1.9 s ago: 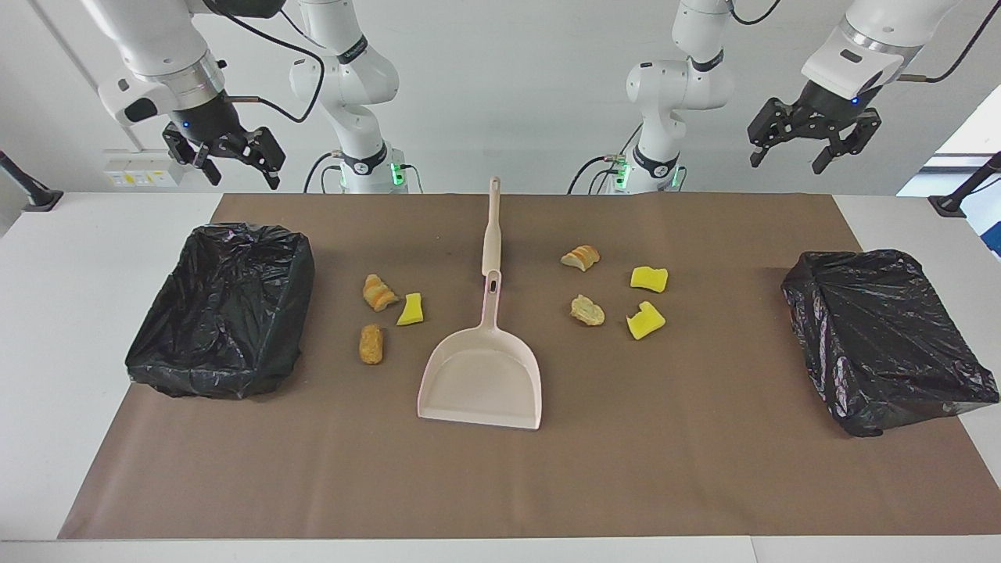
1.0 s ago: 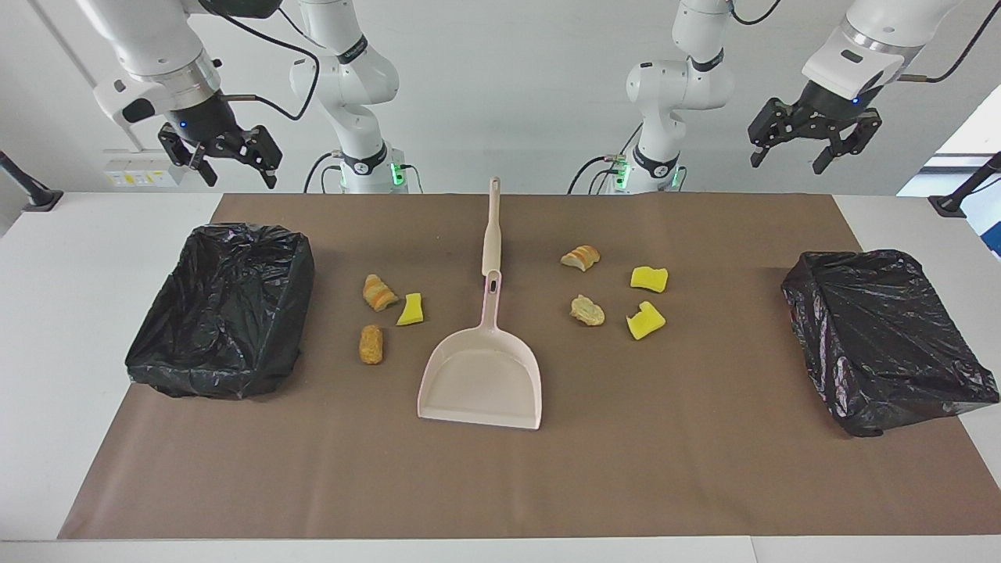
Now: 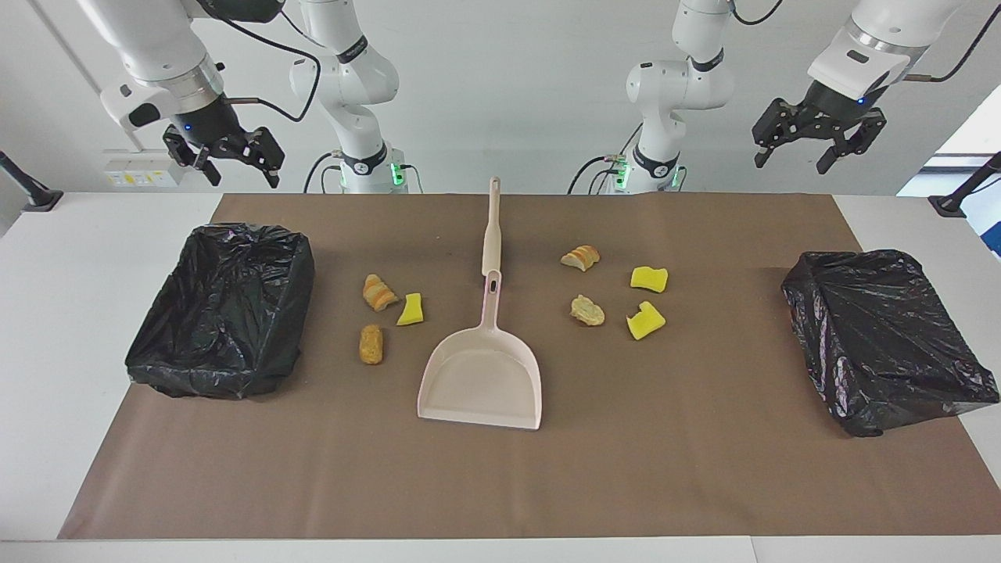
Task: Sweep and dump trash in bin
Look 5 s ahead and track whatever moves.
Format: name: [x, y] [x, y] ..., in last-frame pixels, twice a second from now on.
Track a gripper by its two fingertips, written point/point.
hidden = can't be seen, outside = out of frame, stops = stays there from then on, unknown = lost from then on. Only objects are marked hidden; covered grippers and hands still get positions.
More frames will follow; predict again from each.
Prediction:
pink dustpan: [482, 371] [482, 371] [482, 371] [482, 371] [482, 371] [482, 371] [482, 371] [482, 371] [482, 371] [482, 371] [462, 357]
beige hand brush: [493, 233] [493, 233] [493, 233] [493, 233] [493, 233] [493, 233] [493, 233] hidden [500, 235] [516, 238] [579, 273]
pale bread piece: [586, 310] [586, 310] [586, 310] [586, 310] [586, 310] [586, 310] [586, 310] [586, 310] [586, 310] [586, 310] [616, 324]
robot's left gripper: [761, 163]/[818, 168] [739, 160]/[796, 168] [644, 160]/[694, 171] [543, 178]/[587, 184] [493, 192]/[532, 196] [477, 202]/[512, 207] [482, 206]/[509, 209] [484, 203]/[507, 206] [499, 202]/[509, 203] [520, 200]/[531, 200] [567, 234]/[578, 232]
robot's right gripper: [221, 182]/[275, 184] [223, 179]/[277, 181] [216, 176]/[269, 178] [252, 202]/[304, 206] [327, 266]/[376, 275] [423, 297]/[469, 306] [470, 307]/[514, 312] [469, 301]/[511, 305] [474, 302]/[508, 305] [483, 306]/[497, 307] [449, 291]/[464, 289]

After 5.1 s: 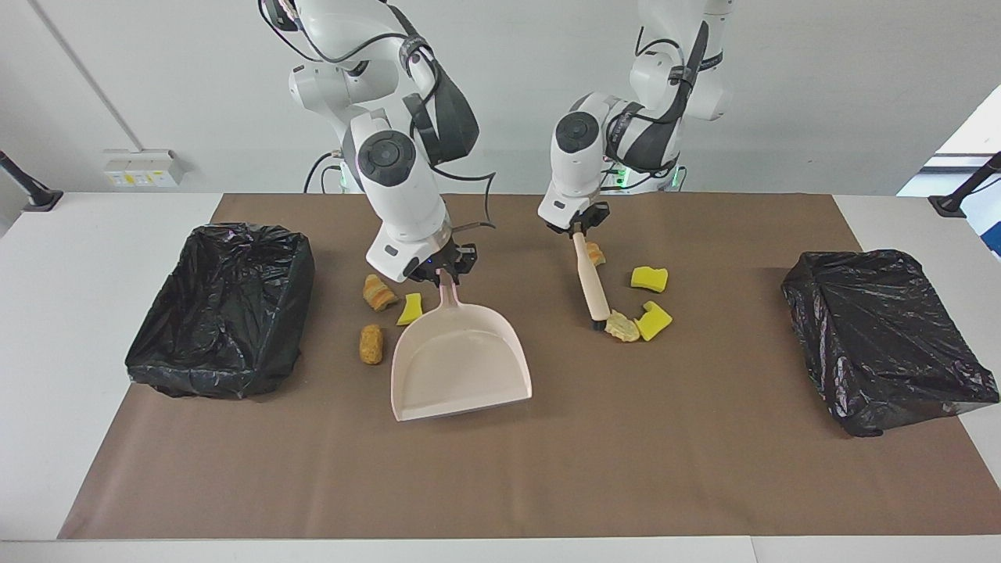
pink dustpan: [458, 355] [483, 307] [488, 290] [506, 280] [514, 285] [521, 285] stops
beige hand brush: [590, 278] [624, 286] [605, 262] [587, 235] [624, 258] [672, 270] [703, 276] [704, 278] [666, 288] [618, 283] [583, 283]
small striped croissant: [590, 255] [591, 256] [591, 257] [600, 263] [626, 284] [629, 287] [630, 289] [626, 289] [610, 287] [570, 281] [536, 275]
pale bread piece: [621, 327] [641, 345] [635, 340] [637, 341] [637, 341] [637, 341] [637, 341] [637, 341] [633, 343] [615, 357] [599, 369]
yellow sponge piece: [649, 278] [649, 278] [649, 278] [651, 279] [656, 280] [661, 281] [663, 281] [659, 281] [643, 279] [613, 271] [588, 265]
yellow sponge piece: [652, 321] [663, 319] [663, 319] [663, 319] [663, 319] [663, 319] [663, 319] [662, 319] [653, 322] [609, 338] [573, 355]
robot's left gripper: [575, 239]/[586, 236] [601, 234]/[613, 232] [572, 189]/[582, 190] [585, 186]/[595, 187] [608, 219]/[619, 220] [621, 213]/[633, 213] [699, 229]/[710, 225] [668, 241]/[679, 237] [602, 252]/[613, 250] [553, 231]/[564, 232] [586, 238]/[598, 240]
robot's right gripper: [441, 284]/[456, 281] [429, 257]/[441, 250] [438, 250]/[446, 240] [443, 252]/[449, 242] [455, 262]/[461, 252] [465, 260]/[471, 250] [462, 255]/[468, 245] [469, 261]/[474, 251] stops

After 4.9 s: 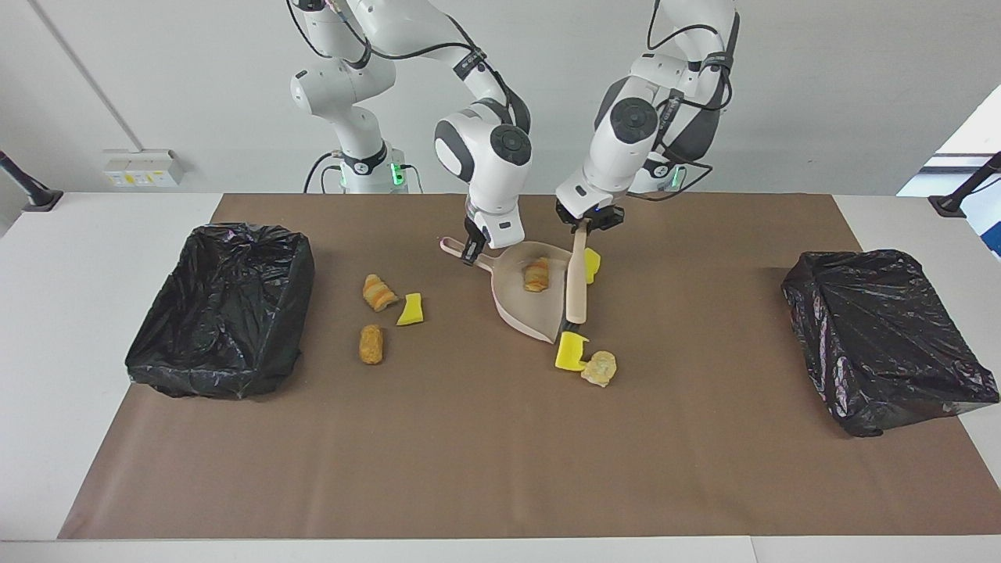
beige hand brush: [577, 278] [620, 311] [654, 330] [671, 358] [662, 387] [624, 371] [593, 307] [583, 279] [577, 288] [553, 354] [540, 355]
pale bread piece: [599, 369] [597, 367] [598, 368] [599, 369] [597, 369] [583, 357] [559, 311] [560, 298] [561, 296] stops
yellow sponge piece: [571, 352] [586, 373] [605, 392] [615, 400] [608, 400] [583, 382] [551, 362] [533, 366] stops
robot's left gripper: [577, 233]/[588, 235] [627, 262]/[638, 268] [680, 284]/[691, 291] [700, 306]/[712, 314] [693, 351]/[704, 359] [659, 332]/[668, 341] [636, 269]/[642, 279] [620, 234]/[629, 242] [604, 283]/[614, 291] [594, 324]/[603, 332] [576, 327]/[583, 335]

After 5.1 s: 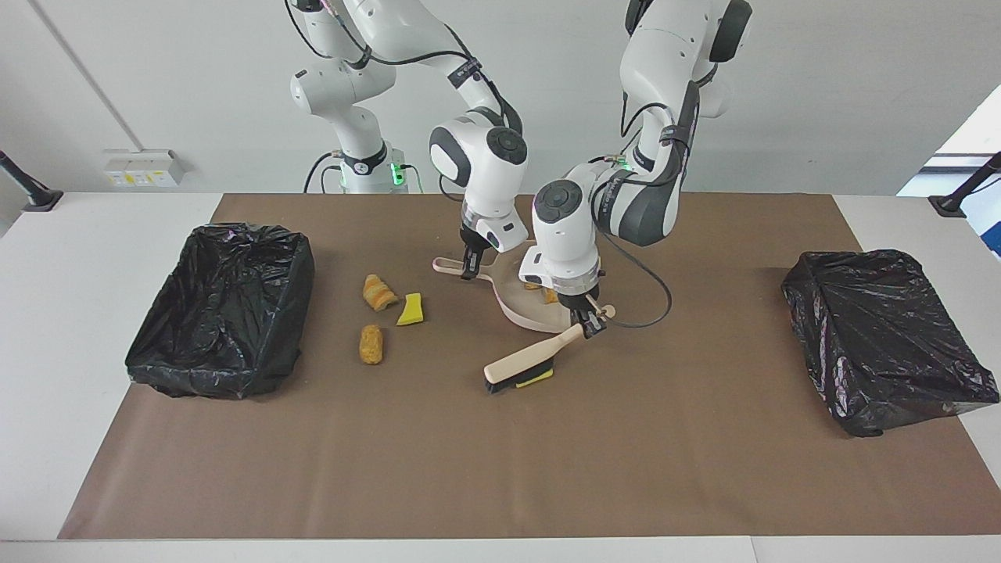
beige hand brush: [536, 355] [604, 326] [630, 298] [636, 282] [636, 272] [635, 265] [639, 263] [596, 265] [570, 268] [557, 266] [547, 248]
small striped croissant: [533, 272] [533, 272] [533, 272] [529, 269] [526, 267] [526, 267] [526, 267] [523, 267] [513, 266] [507, 265] [503, 267]
pale bread piece: [558, 289] [558, 289] [558, 289] [555, 286] [552, 285] [552, 285] [552, 285] [544, 287] [516, 289] [504, 290] [506, 294]
yellow sponge piece: hidden [586, 267] [586, 267] [586, 267] [586, 267] [586, 267] [586, 267] [569, 272] [539, 277] [525, 278] [518, 273]
yellow sponge piece: [533, 374] [604, 332] [628, 295] [623, 282] [614, 274] [610, 266] [613, 266] [580, 273] [550, 274] [537, 271] [532, 263]
robot's left gripper: [582, 326]/[588, 335] [648, 290]/[656, 298] [659, 251]/[669, 258] [647, 229]/[658, 233] [632, 221]/[642, 223] [627, 215]/[636, 218] [622, 215]/[631, 217] [563, 223]/[571, 223] [538, 224]/[547, 224] [530, 218]/[539, 219] [519, 186]/[528, 186]

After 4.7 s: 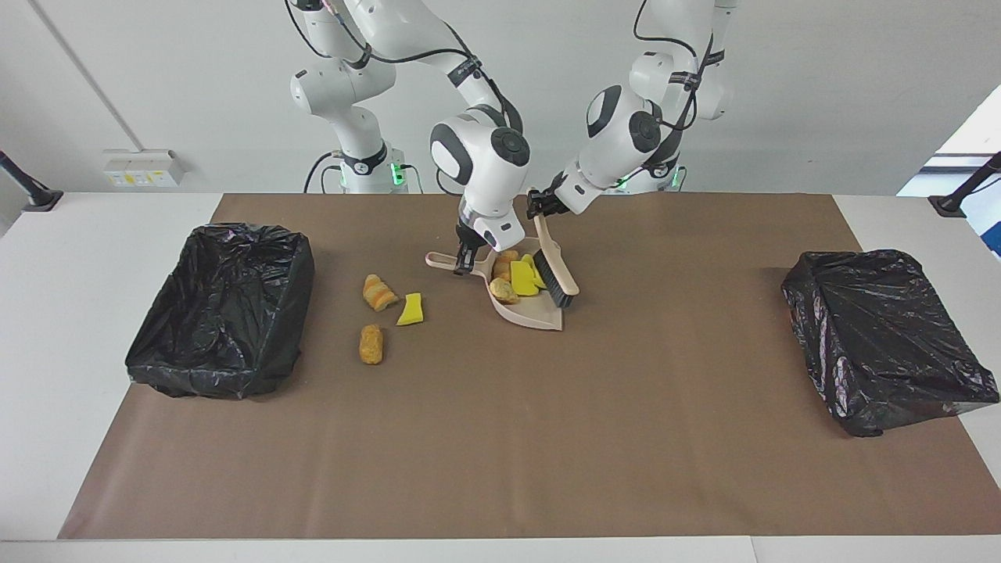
pink dustpan: [521, 281] [521, 281] [521, 281] [515, 285] [492, 280] [444, 270] [368, 263] [270, 256] [176, 254] [153, 266] [145, 271]
beige hand brush: [554, 264] [543, 237] [558, 207] [552, 191] [543, 187] [532, 198] [526, 205] [523, 204] stops
small striped croissant: [505, 264] [501, 269] [500, 269] [496, 271] [476, 264] [429, 252] [353, 243] [256, 235] [165, 233] [154, 251] [197, 298]
pale bread piece: [504, 291] [508, 297] [508, 297] [502, 301] [478, 298] [426, 289] [345, 282] [240, 275] [148, 269] [156, 290] [198, 288]
yellow sponge piece: [522, 278] [515, 269] [515, 269] [510, 272] [490, 266] [441, 255] [364, 246] [267, 239] [177, 236] [170, 256] [206, 285]
yellow sponge piece: [535, 271] [530, 257] [535, 253] [532, 258] [515, 252] [472, 239] [399, 230] [306, 224] [218, 225] [201, 239] [225, 262]
robot's left gripper: [524, 205]/[533, 205] [520, 174]/[529, 173] [541, 158]/[550, 157] [542, 145]/[552, 144] [534, 146]/[544, 146] [517, 162]/[527, 162] [515, 167]/[524, 167] [513, 170]/[526, 169] [512, 180]/[541, 180] [546, 206]/[587, 207] [638, 181]/[690, 184]
robot's right gripper: [459, 273]/[460, 262] [459, 273]/[461, 262] [458, 272]/[461, 262] [458, 272]/[461, 262] [438, 270]/[442, 259] [383, 251]/[390, 239] [273, 237]/[282, 225] [153, 226]/[166, 215] [74, 214]/[88, 204] [47, 233]/[58, 221] [50, 241]/[58, 227]

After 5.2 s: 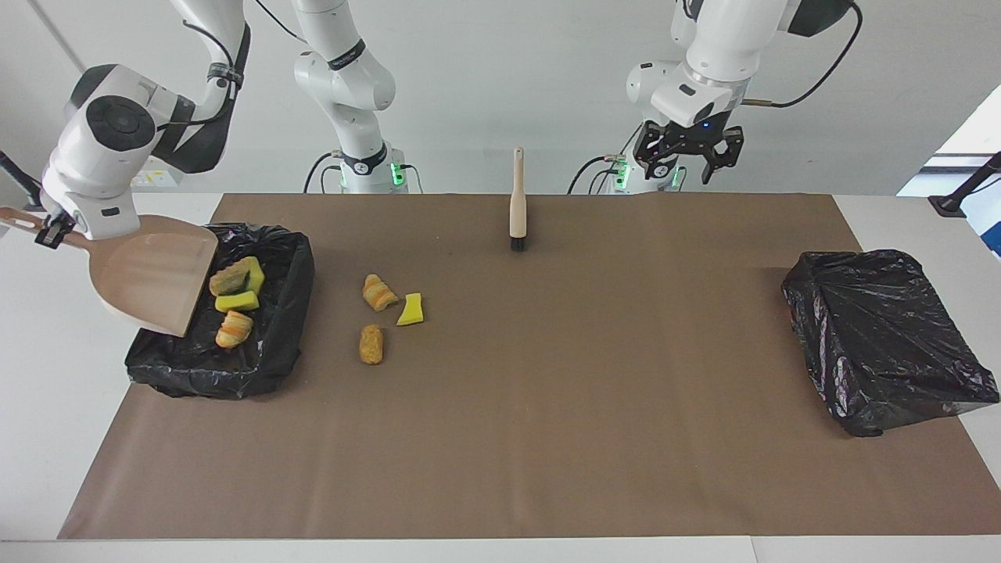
pink dustpan: [145, 271] [132, 261] [203, 253] [290, 282] [421, 339] [502, 373] [520, 371] stops
robot's left gripper: [669, 168]/[723, 172] [716, 163]/[772, 169] [742, 164]/[799, 170] [743, 165]/[800, 172] [745, 166]/[802, 173] [753, 172]/[810, 178] [754, 171]/[811, 177] [750, 170]/[807, 177] [737, 171]/[795, 178] [674, 208]/[731, 219] [588, 263]/[637, 275]
robot's right gripper: [48, 240]/[57, 226] [28, 203]/[40, 190] [128, 212]/[143, 201] [305, 249]/[321, 242] [446, 283]/[460, 281] [507, 307]/[521, 308] [513, 308]/[527, 308] [500, 306]/[534, 306] [489, 241]/[533, 239] [498, 176]/[538, 176] [498, 166]/[533, 166]

